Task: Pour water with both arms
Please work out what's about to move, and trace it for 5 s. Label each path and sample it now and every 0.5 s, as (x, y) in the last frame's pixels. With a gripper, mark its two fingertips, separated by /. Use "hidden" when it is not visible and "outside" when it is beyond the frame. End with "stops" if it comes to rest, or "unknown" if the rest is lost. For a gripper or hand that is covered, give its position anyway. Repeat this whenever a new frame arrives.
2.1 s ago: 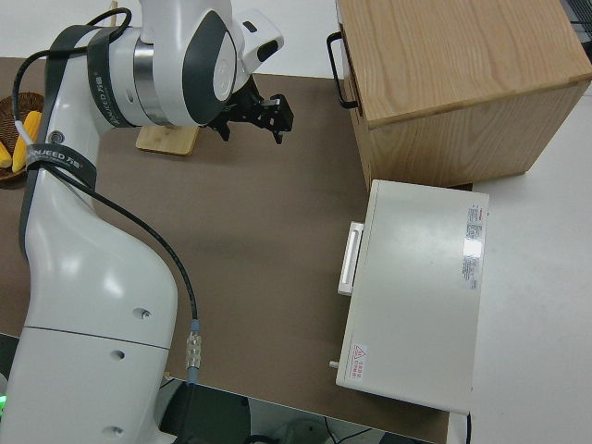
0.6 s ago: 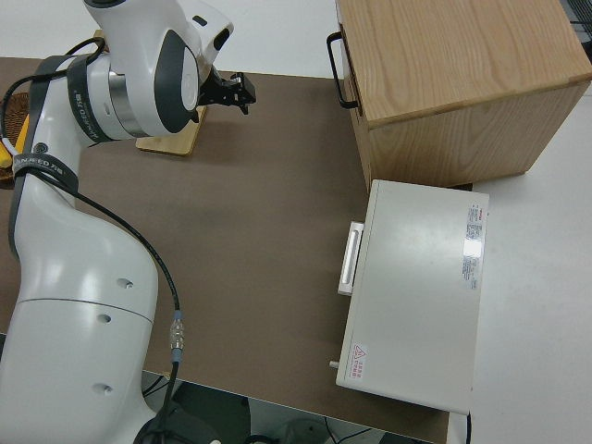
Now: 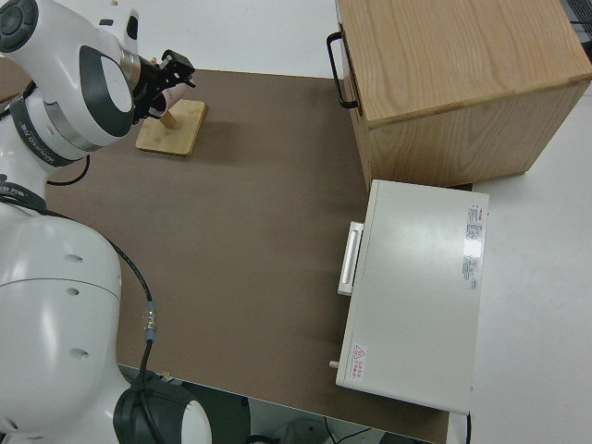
robot's right gripper: (191, 85)/(159, 114) (186, 79)/(158, 109) (178, 77)/(152, 106) (177, 76)/(151, 104) (178, 77)/(154, 105) (183, 78)/(161, 103) (182, 82)/(166, 100) (181, 82)/(166, 100) (176, 79)/(163, 94) (174, 81)/(165, 92) (173, 82)/(166, 91)

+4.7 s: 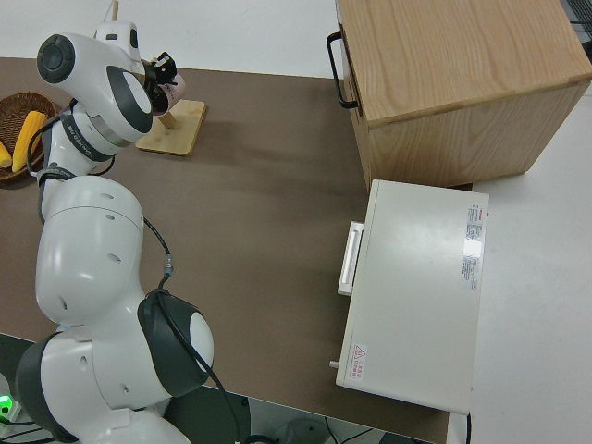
pink mug: (166, 95) (166, 95) (164, 95) (163, 95) (163, 95) (164, 95) (165, 95) (168, 94) (171, 94) (175, 93) (179, 93)
robot's right gripper: (174, 82)/(166, 91) (173, 82)/(166, 91) (168, 84)/(161, 92) (169, 84)/(167, 87) (168, 84)/(167, 86) (168, 84)/(167, 86) (169, 84)/(168, 86) (170, 82)/(169, 84) (180, 82)/(179, 83) (180, 82)/(179, 83) (188, 81)/(187, 83)

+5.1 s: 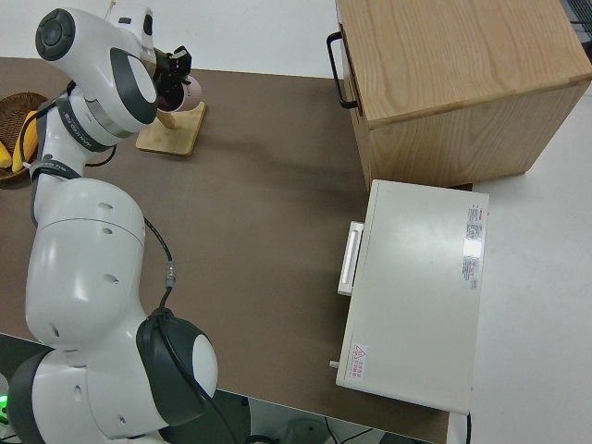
pink mug: (179, 93) (192, 106) (204, 118) (183, 140) (141, 151) (90, 156) (54, 158) (60, 154) (66, 151) (70, 150) (71, 156)
robot's right gripper: (190, 82)/(189, 83) (206, 85)/(204, 87) (216, 115)/(214, 116) (179, 146)/(177, 146) (101, 165)/(98, 165) (73, 172)/(70, 171) (67, 168)/(65, 167) (74, 156)/(72, 155) (80, 157)/(78, 156) (80, 165)/(78, 164) (80, 171)/(78, 170)

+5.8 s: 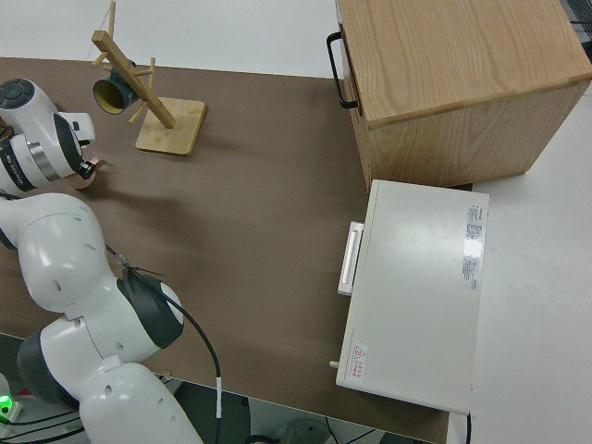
robot's left gripper: outside outside outside outside (7, 194)/outside (25, 199)/(9, 193) (33, 199)/(16, 193) (37, 194)/(20, 188) (42, 194)/(25, 189) stops
robot's right gripper: (89, 177)/(70, 167) (93, 179)/(63, 162) (84, 170)/(53, 152) (106, 145)/(70, 137) (161, 139)/(123, 141) (223, 139)/(180, 144) (265, 151)/(219, 151) (288, 160)/(241, 157) (285, 154)/(237, 152) (277, 140)/(228, 139) (276, 135)/(225, 134)

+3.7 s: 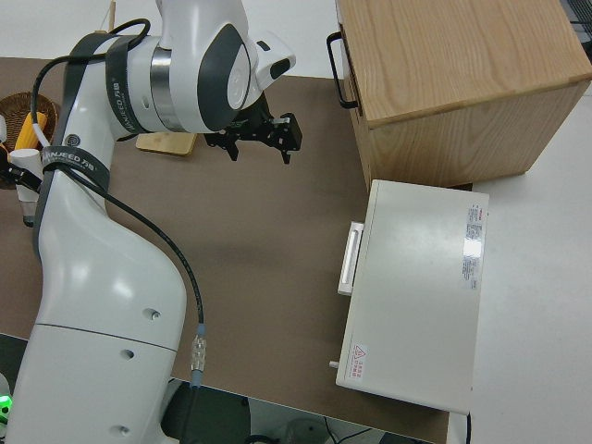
white and clear water bottle: (31, 186) hidden hidden hidden hidden hidden hidden hidden hidden hidden (1, 178)
robot's left gripper: (41, 195)/(24, 189) (42, 194)/(25, 189) (41, 196)/(24, 190) (43, 195)/(25, 190) (41, 196)/(24, 191) (36, 194)/(19, 188) (36, 195)/(18, 189) (36, 193)/(18, 188) (42, 193)/(25, 189) (38, 191)/(20, 187) (15, 176)/outside
robot's right gripper: (286, 160)/(238, 158) (282, 149)/(233, 147) (277, 137)/(226, 135) stops

